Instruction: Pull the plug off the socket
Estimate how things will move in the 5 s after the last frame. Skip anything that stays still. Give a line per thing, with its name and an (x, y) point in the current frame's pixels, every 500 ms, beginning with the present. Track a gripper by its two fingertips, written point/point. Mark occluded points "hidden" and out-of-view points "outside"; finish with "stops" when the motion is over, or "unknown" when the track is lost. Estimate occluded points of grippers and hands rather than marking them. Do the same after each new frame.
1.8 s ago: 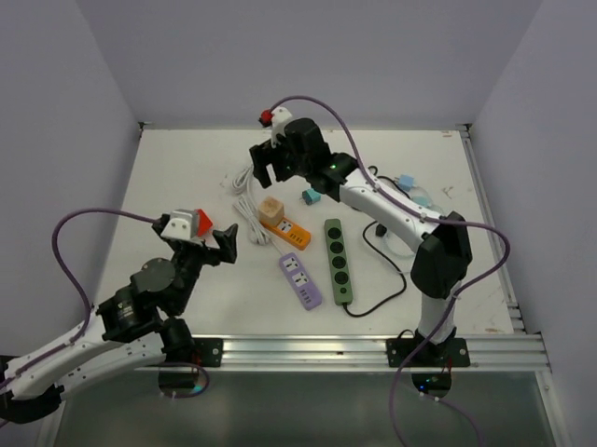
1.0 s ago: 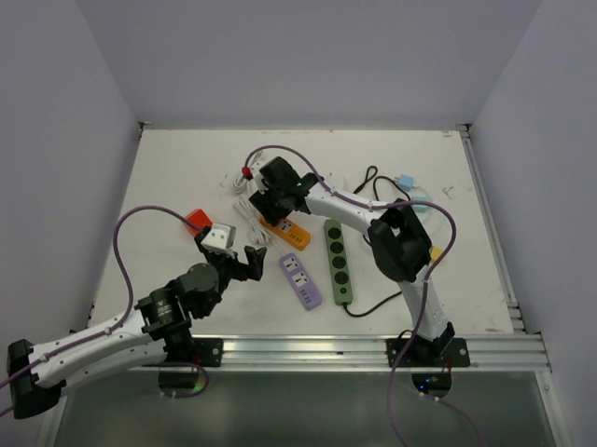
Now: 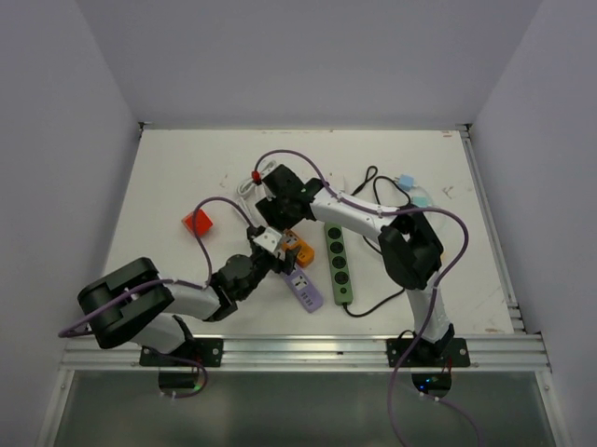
robot's left gripper: (276, 229)/(300, 244) (279, 234)/(300, 248) (277, 244)/(295, 262) (289, 252)/(306, 271) (290, 244)/(308, 262) (279, 239)/(298, 252) (279, 241)/(297, 252) (280, 237)/(298, 246) stops

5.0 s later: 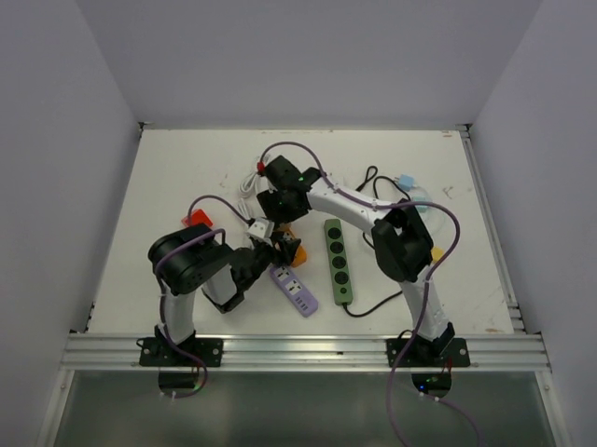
beige cube plug: hidden hidden (285, 216) (285, 215) (286, 214) hidden hidden hidden (285, 209) (292, 180) (287, 177)
robot's left gripper: (281, 237)/(298, 243) (283, 235)/(299, 241) (284, 234)/(300, 240) (284, 234)/(300, 240) (286, 232)/(302, 238) (286, 232)/(302, 238) (288, 231)/(303, 237) (289, 232)/(304, 237) (289, 230)/(304, 235) (286, 233)/(303, 241) (278, 200)/(300, 211)
robot's right gripper: (272, 229)/(288, 221) (271, 227)/(288, 218) (274, 225)/(291, 218) (271, 226)/(288, 216) (276, 223)/(293, 217) (273, 225)/(290, 215) (278, 221)/(295, 215) (274, 223)/(291, 213) (276, 216)/(293, 208) (286, 186)/(304, 182) (279, 181)/(296, 178)

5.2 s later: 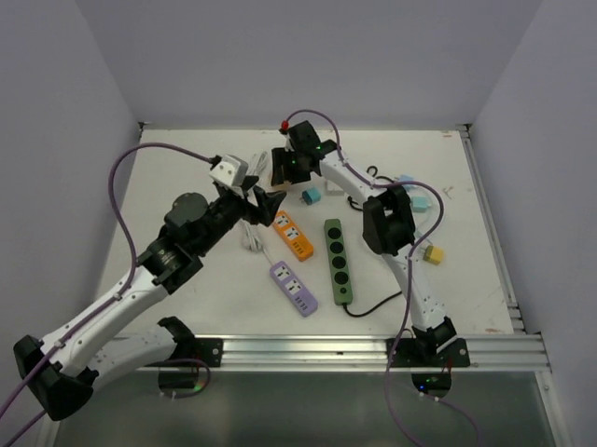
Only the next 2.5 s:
beige cube plug: (282, 181) (280, 182) (283, 189) (286, 196) stops
robot's left gripper: (258, 178)/(284, 192) (239, 197)/(269, 213) (212, 197)/(247, 209) (194, 199)/(233, 205) (191, 202)/(229, 206) (189, 202)/(227, 205)
robot's right gripper: (274, 185)/(289, 183) (269, 186)/(293, 184) (273, 157)/(301, 155) (347, 195)/(381, 194) (379, 211)/(415, 216) (380, 213)/(415, 218)

